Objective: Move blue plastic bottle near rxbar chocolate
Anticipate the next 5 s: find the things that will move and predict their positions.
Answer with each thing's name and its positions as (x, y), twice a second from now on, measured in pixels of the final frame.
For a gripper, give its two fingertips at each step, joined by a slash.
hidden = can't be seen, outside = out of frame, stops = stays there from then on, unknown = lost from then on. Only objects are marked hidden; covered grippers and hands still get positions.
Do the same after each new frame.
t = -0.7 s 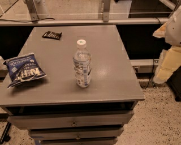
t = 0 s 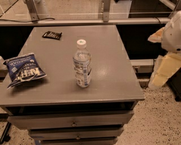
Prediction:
clear plastic bottle with blue label: (82, 65) (82, 65) (82, 65) (82, 65) (82, 65) (82, 65) (82, 65) (83, 62) (86, 45) (88, 30) (89, 27)
robot gripper: (150, 87)/(148, 39) (136, 93)/(135, 46) (131, 95)/(131, 48) (119, 88)/(123, 43) (105, 86)/(110, 44) (92, 88)/(97, 48) (85, 82)/(90, 53) (81, 69)/(87, 55) (84, 52)/(89, 40) (86, 38)/(92, 27) (86, 35)/(92, 24)

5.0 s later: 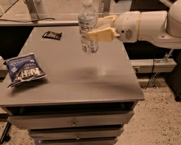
clear plastic bottle with blue label: (89, 27) (86, 19) (80, 15) (71, 19) (64, 20) (61, 21) (61, 23) stops
robot gripper: (86, 35)/(92, 24) (83, 26)/(90, 15) (77, 21)/(83, 11) (69, 23)/(75, 14) (61, 24)/(68, 15) (57, 25)/(64, 17) (58, 27)/(64, 19) (58, 29)/(64, 21) (59, 30)/(65, 22) (60, 33)/(69, 22) (63, 35)/(77, 19)

